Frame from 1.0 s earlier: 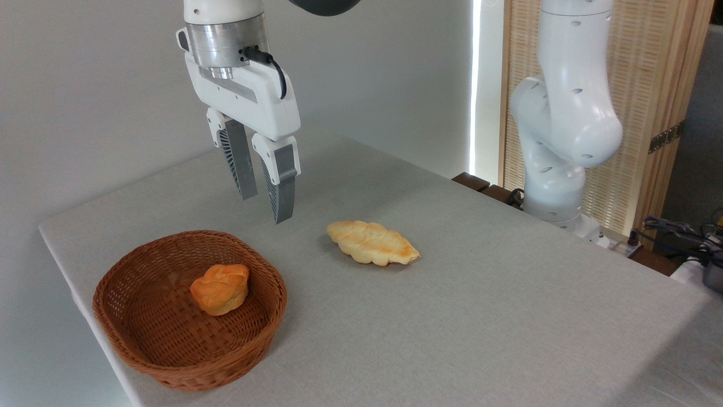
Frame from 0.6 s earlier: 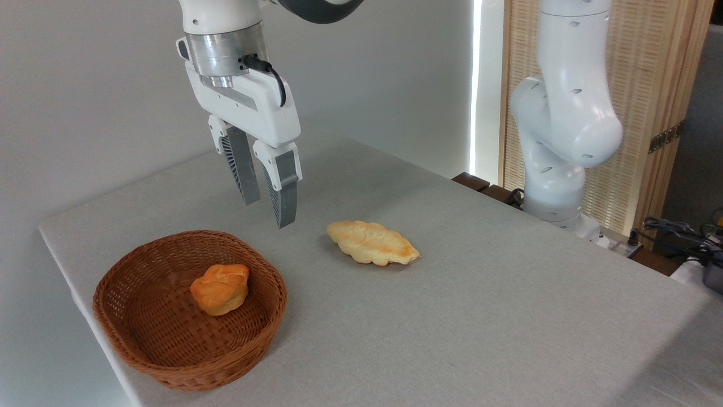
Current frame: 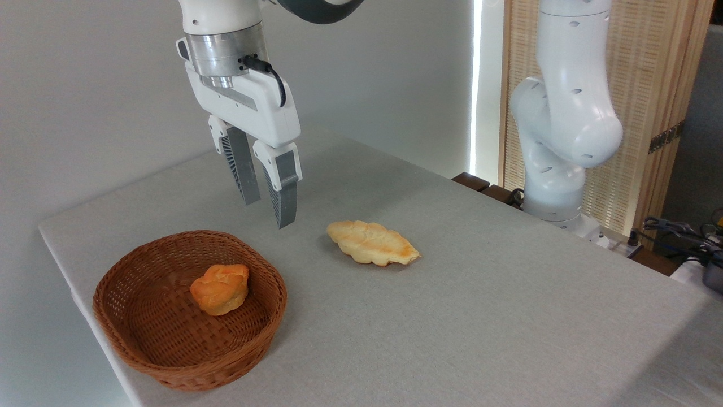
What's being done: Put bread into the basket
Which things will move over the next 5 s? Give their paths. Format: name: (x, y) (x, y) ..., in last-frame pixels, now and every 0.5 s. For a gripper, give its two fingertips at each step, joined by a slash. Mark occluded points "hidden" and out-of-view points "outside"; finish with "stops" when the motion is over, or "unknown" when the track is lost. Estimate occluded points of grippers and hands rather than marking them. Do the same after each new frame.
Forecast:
pale oblong bread: (372, 243) (372, 243) (372, 243) (372, 243) (372, 243) (371, 243) (371, 243) (369, 243) (367, 244) (304, 219) (202, 245)
robot gripper with grey fingers: (285, 226)/(253, 202) (293, 230)/(261, 206) (355, 248)/(328, 223) (356, 250)/(345, 220) (358, 253)/(362, 217) (358, 257)/(367, 219) (357, 262)/(366, 222) (354, 261)/(362, 227) (351, 256)/(357, 232) (288, 232)/(293, 213) (195, 259)/(182, 237)

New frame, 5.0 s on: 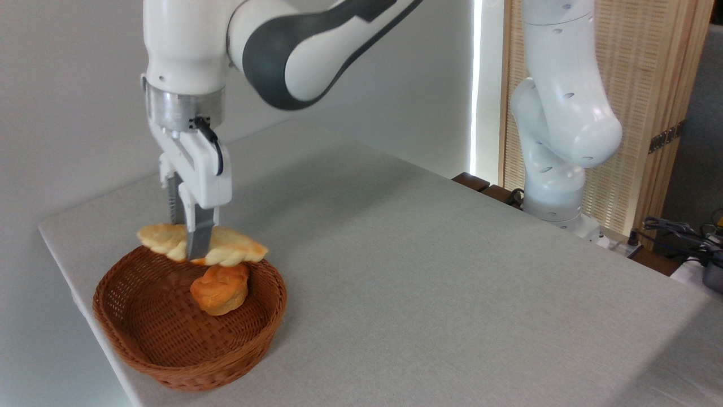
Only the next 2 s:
pale oblong bread: (202, 245) (189, 277) (188, 292) (190, 302) (192, 310)
robot gripper with grey fingers: (195, 259)/(182, 237) (192, 276)/(168, 244) (215, 260)/(186, 229) (246, 237)/(213, 209) (270, 218)/(234, 193)

